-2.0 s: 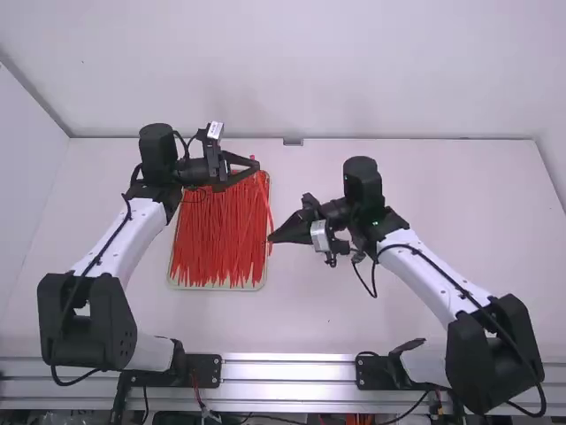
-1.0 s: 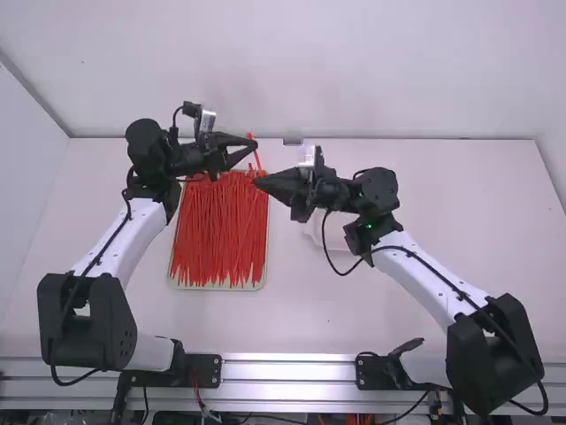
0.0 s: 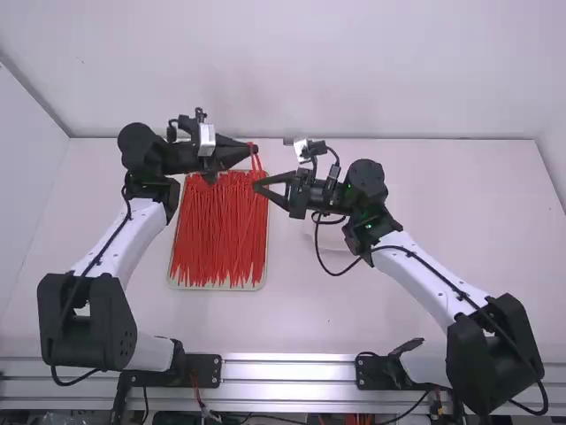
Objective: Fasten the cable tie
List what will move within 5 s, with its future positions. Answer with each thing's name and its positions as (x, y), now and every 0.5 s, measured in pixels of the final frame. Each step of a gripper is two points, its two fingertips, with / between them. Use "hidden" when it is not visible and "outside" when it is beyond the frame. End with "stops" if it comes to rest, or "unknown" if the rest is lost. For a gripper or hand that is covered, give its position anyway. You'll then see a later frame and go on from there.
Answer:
red cable tie: (257, 168) (258, 171) (258, 173) (258, 175) (258, 178) (257, 181) (257, 178) (258, 177) (259, 176) (259, 182) (270, 188)
robot's left gripper: (258, 148)/(258, 148) (258, 154)/(258, 154) (258, 154)/(258, 154) (258, 154)/(258, 154) (259, 159)/(259, 159) (259, 162)/(259, 162) (262, 162)/(262, 162) (263, 162)/(263, 162) (266, 167)/(266, 167) (265, 175)/(265, 175) (277, 183)/(277, 183)
robot's right gripper: (255, 184)/(255, 184) (255, 184)/(255, 184) (256, 183)/(256, 183) (255, 180)/(255, 180) (255, 178)/(255, 178) (255, 182)/(255, 182) (255, 179)/(255, 179) (255, 173)/(255, 173) (259, 165)/(259, 166) (274, 153)/(275, 162) (273, 156)/(273, 164)

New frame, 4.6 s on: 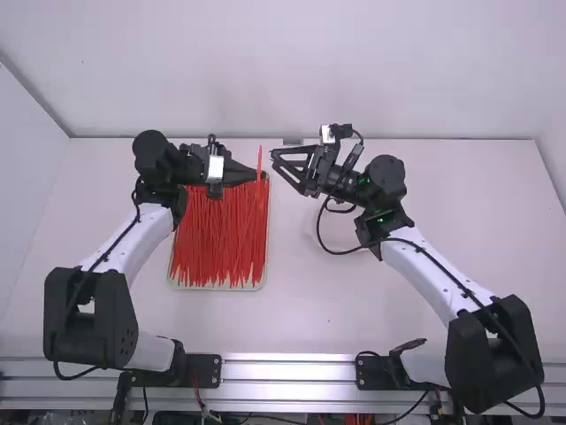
red cable tie: (259, 183) (273, 189) (276, 187) (279, 185) (282, 183) (285, 180) (283, 177) (280, 173) stops
robot's left gripper: (266, 175)/(266, 175) (279, 184)/(279, 184) (279, 184)/(279, 184) (280, 182)/(280, 182) (287, 192)/(287, 192) (289, 203)/(289, 203) (290, 205)/(290, 205) (288, 204)/(288, 204) (280, 193)/(280, 193) (279, 199)/(279, 199) (279, 201)/(279, 201)
robot's right gripper: (274, 154)/(274, 163) (272, 157)/(273, 164) (272, 162)/(272, 162) (277, 156)/(277, 156) (285, 142)/(285, 142) (292, 131)/(292, 131) (296, 125)/(296, 125) (299, 122)/(305, 137) (287, 144)/(294, 157) (277, 165)/(283, 178) (269, 182)/(272, 188)

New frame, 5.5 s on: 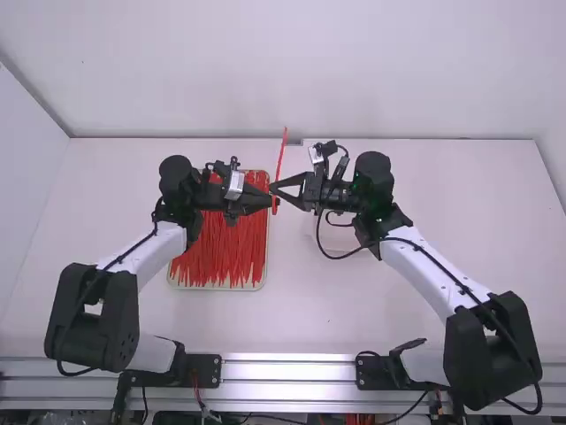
red cable tie: (278, 175) (278, 175) (278, 175) (278, 175) (278, 175) (278, 176) (288, 175) (311, 168) (336, 166) (364, 181) (368, 189)
robot's left gripper: (279, 201)/(279, 201) (279, 202)/(279, 202) (279, 202)/(279, 202) (279, 202)/(279, 202) (279, 202)/(279, 202) (279, 202)/(279, 202) (280, 178)/(279, 218) (273, 173)/(281, 205) (255, 181)/(267, 199) (242, 188)/(262, 198) (239, 189)/(259, 197)
robot's right gripper: (270, 187)/(270, 187) (270, 187)/(270, 187) (270, 187)/(270, 187) (271, 187)/(271, 187) (271, 187)/(271, 187) (271, 187)/(271, 187) (273, 183)/(273, 183) (300, 168)/(300, 168) (325, 171)/(325, 171) (351, 190)/(351, 190) (353, 196)/(353, 196)

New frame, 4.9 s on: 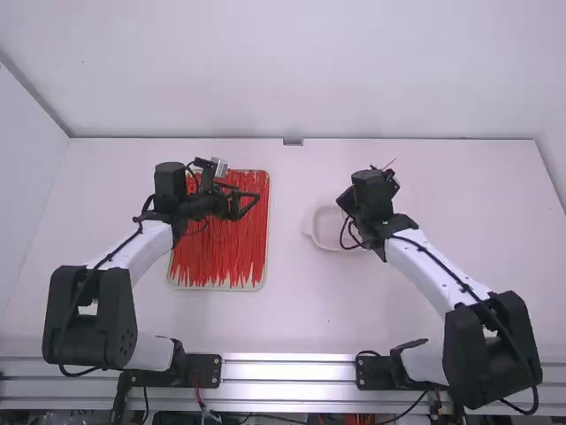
red cable tie: (368, 188) (369, 197) (370, 200) (367, 205) (354, 216) (346, 222) stops
robot's left gripper: (239, 189)/(259, 197) (239, 189)/(259, 197) (239, 189)/(259, 197) (239, 189)/(259, 197) (239, 189)/(259, 197) (239, 189)/(259, 197) (232, 198)/(253, 201) (211, 196)/(237, 200) (212, 193)/(238, 198) (208, 196)/(230, 202) (189, 221)/(201, 223)
robot's right gripper: (353, 194)/(353, 194) (354, 204)/(354, 204) (355, 208)/(355, 208) (355, 208)/(355, 208) (343, 196)/(366, 218) (343, 196)/(366, 219) (318, 204)/(347, 210) (332, 219)/(363, 221) (338, 214)/(369, 214) (384, 228)/(410, 229) (390, 257)/(401, 258)

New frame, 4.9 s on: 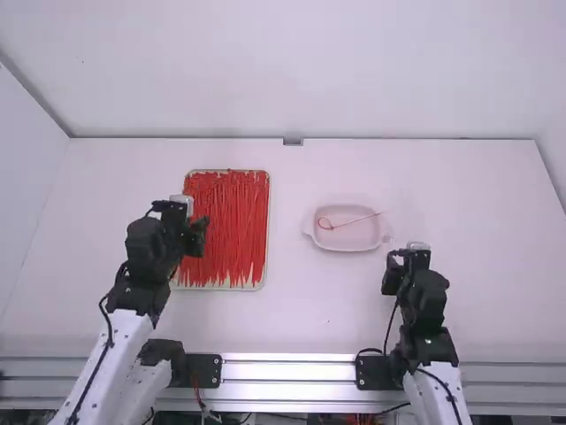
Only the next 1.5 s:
robot's left gripper: (192, 214)/(207, 216) (188, 245)/(191, 246) (189, 251)/(189, 251) (184, 244)/(184, 244)
robot's right gripper: (389, 254)/(403, 255) (399, 247)/(403, 247) (406, 242)/(406, 242) (406, 242)/(406, 242)

